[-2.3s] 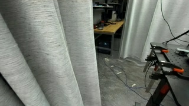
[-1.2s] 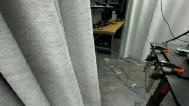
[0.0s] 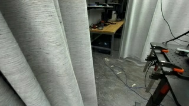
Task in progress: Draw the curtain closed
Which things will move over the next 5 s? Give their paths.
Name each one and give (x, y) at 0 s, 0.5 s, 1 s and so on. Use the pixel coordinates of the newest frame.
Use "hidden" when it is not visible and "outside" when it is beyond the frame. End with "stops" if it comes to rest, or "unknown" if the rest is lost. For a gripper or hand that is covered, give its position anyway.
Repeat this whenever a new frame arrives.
grey curtain: (46, 54) (49, 53) (54, 52) (58, 51) (63, 51) (64, 51) (65, 50) (65, 50) (66, 50) stops

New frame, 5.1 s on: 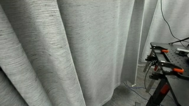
grey curtain: (67, 50) (67, 50) (65, 50) (64, 51) (63, 51) (61, 52) (60, 52) (57, 52) (52, 52) (51, 52) (53, 52)

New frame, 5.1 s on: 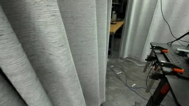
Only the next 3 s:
grey curtain: (54, 52) (57, 52) (58, 52) (56, 52) (54, 52) stops

